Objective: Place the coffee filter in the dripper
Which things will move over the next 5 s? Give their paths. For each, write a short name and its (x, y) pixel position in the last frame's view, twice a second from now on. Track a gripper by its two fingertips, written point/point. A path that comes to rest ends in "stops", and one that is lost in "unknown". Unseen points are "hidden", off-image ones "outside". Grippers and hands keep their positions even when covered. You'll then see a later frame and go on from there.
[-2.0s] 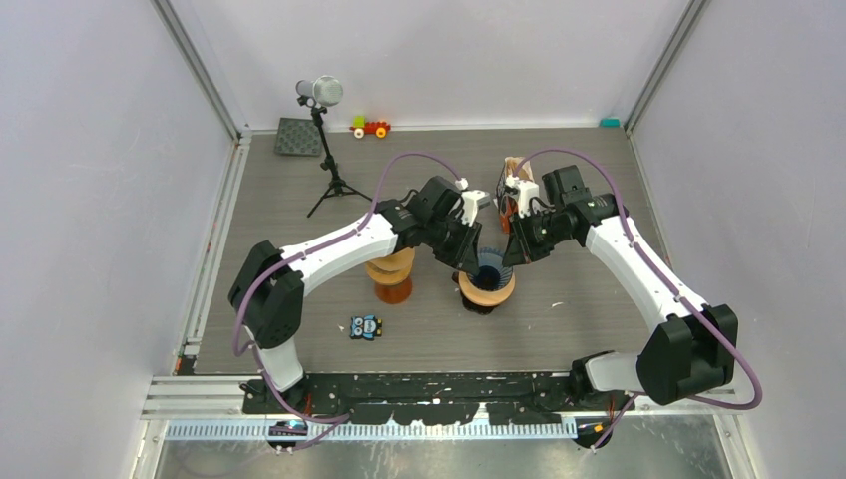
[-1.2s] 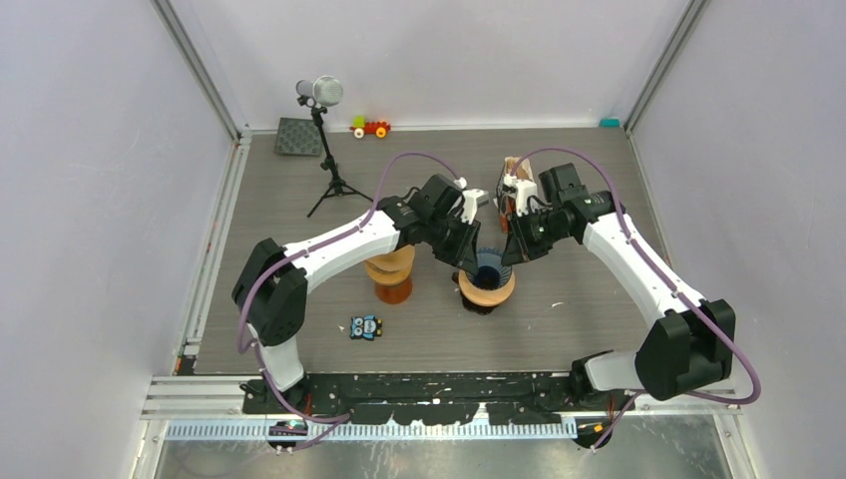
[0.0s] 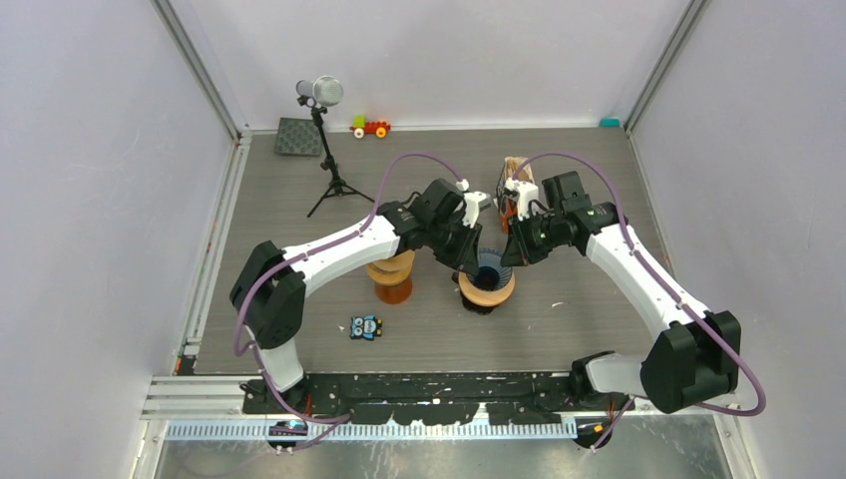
robot's left gripper: (473, 271)/(477, 273) (471, 270)/(476, 272) (472, 265)/(480, 271) (471, 261)/(484, 271) (460, 245)/(481, 263) (455, 227)/(477, 248) (452, 226)/(474, 248) stops
robot's right gripper: (503, 265)/(504, 264) (502, 264)/(503, 263) (502, 263)/(505, 261) (502, 257)/(511, 252) (512, 223)/(533, 216) (525, 172)/(542, 169) (517, 173)/(530, 170) (519, 173)/(524, 171) (522, 161)/(522, 161) (518, 161)/(533, 157) (523, 163)/(525, 163)

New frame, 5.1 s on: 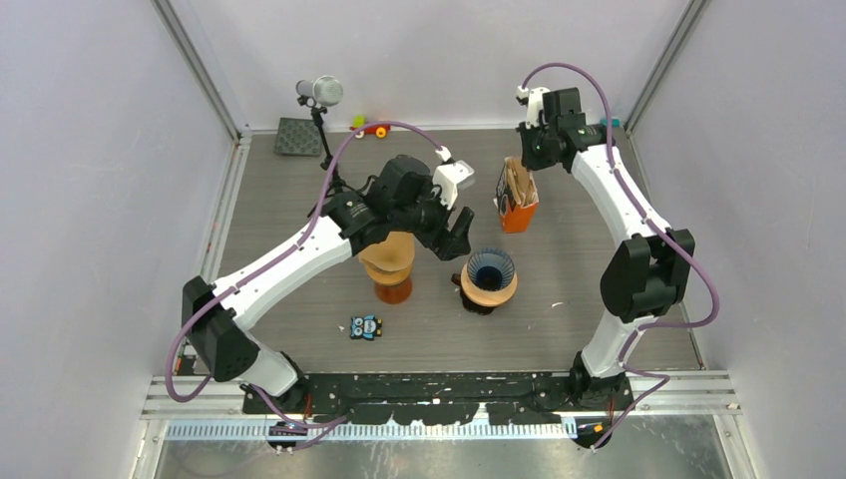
brown paper coffee filter: (521, 181) (531, 143) (491, 182) (461, 239) (460, 249) (461, 254) (458, 257) (443, 256) stops
robot's left gripper: (448, 226)/(469, 248) (441, 217)/(463, 241) (427, 188)/(446, 225) (431, 202)/(436, 245) (451, 230)/(451, 246) (453, 245)/(453, 249) (444, 255)/(444, 256) (430, 254)/(430, 255) stops
robot's right gripper: (524, 163)/(524, 163) (538, 130)/(538, 130) (498, 179)/(498, 179) (474, 220)/(474, 220) (471, 233)/(471, 233) (474, 233)/(474, 233) (473, 235)/(479, 215) (482, 241)/(487, 221) (478, 233)/(483, 219) (474, 235)/(477, 222) (471, 237)/(474, 224)

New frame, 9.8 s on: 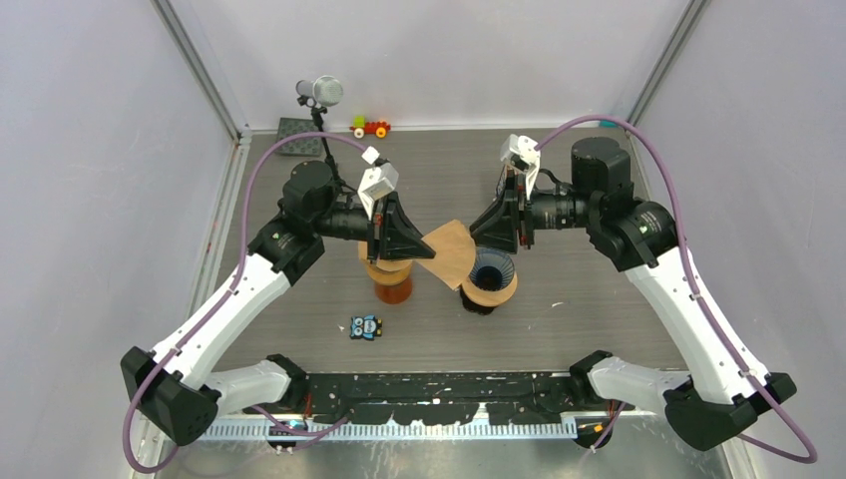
brown paper coffee filter: (448, 254) (450, 252) (451, 253) (449, 264) (448, 272) (450, 268) (451, 267) (452, 263) (453, 258) (455, 247) (468, 210)
robot's left gripper: (435, 251)/(435, 252) (437, 248)/(437, 248) (439, 249)/(439, 249) (432, 265)/(432, 266) (434, 266)/(434, 267) (436, 263)/(435, 264) (437, 261)/(436, 262) (438, 258)/(438, 259) (440, 254)/(439, 255) (446, 243)/(446, 244) (447, 180)/(454, 203)
robot's right gripper: (467, 239)/(469, 228) (461, 244)/(463, 236) (460, 235)/(460, 235) (485, 254)/(487, 246) (479, 259)/(480, 251) (471, 258)/(471, 251) (470, 258)/(470, 251) (468, 253)/(469, 246) (466, 255)/(468, 248) (463, 250)/(463, 250) (481, 202)/(481, 202)

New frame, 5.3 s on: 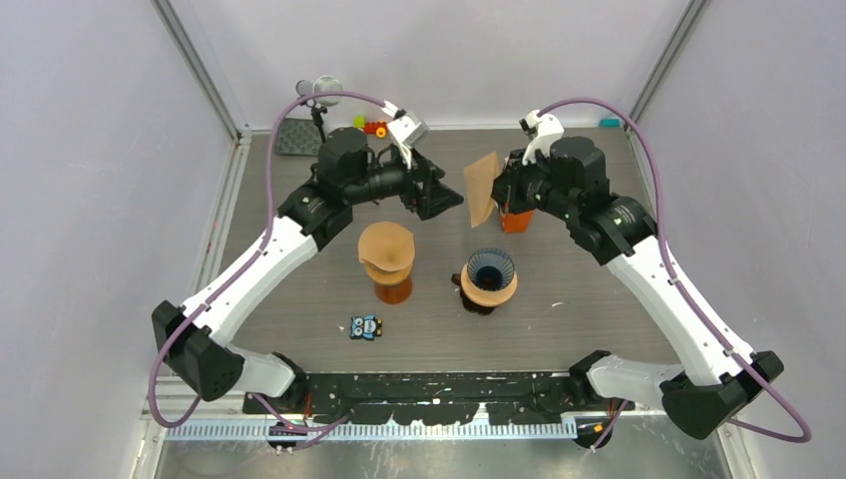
robot's left gripper: (444, 174)/(462, 196) (458, 183)/(479, 206) (463, 185)/(480, 203) (463, 186)/(477, 200) (462, 185)/(473, 195) (466, 182)/(476, 193) (470, 185)/(472, 188) (471, 184)/(472, 185) (465, 186)/(466, 186) (467, 187)/(467, 188) (472, 188)/(473, 189)

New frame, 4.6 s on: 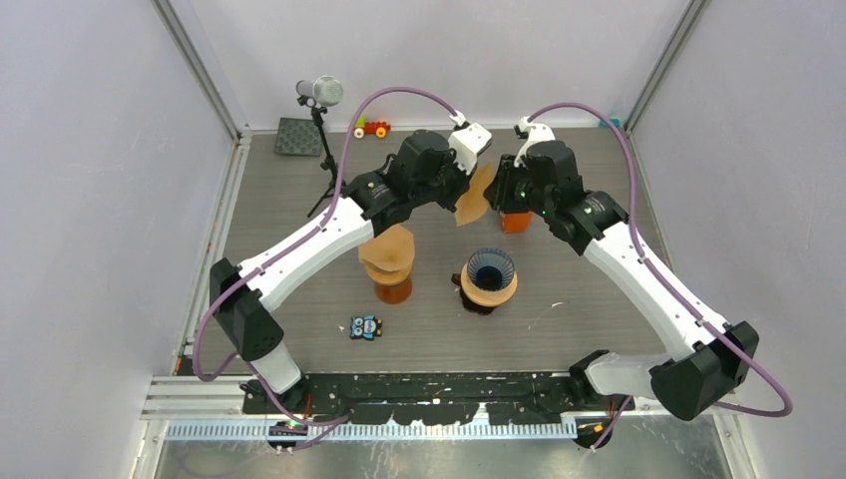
brown paper coffee filter: (475, 196) (477, 197) (478, 200) (477, 197) (477, 196) (477, 196) (477, 196) (477, 198) (474, 204) (472, 213) (473, 215)
robot's left gripper: (468, 186)/(469, 187) (473, 189)/(474, 189) (467, 188)/(475, 195) (467, 190)/(469, 191) (465, 190)/(466, 191) (464, 190)/(464, 190) (463, 189)/(463, 190) (461, 193)/(462, 194) (457, 195)/(464, 203) stops
robot's right gripper: (486, 193)/(494, 193) (483, 196)/(487, 196) (484, 196)/(484, 196) (485, 196)/(485, 196) (490, 193)/(493, 193) (492, 193)/(496, 192) (494, 193)/(498, 193) (493, 195)/(493, 195) (486, 199)/(486, 199) (481, 207)/(481, 207) (483, 208)/(484, 208)

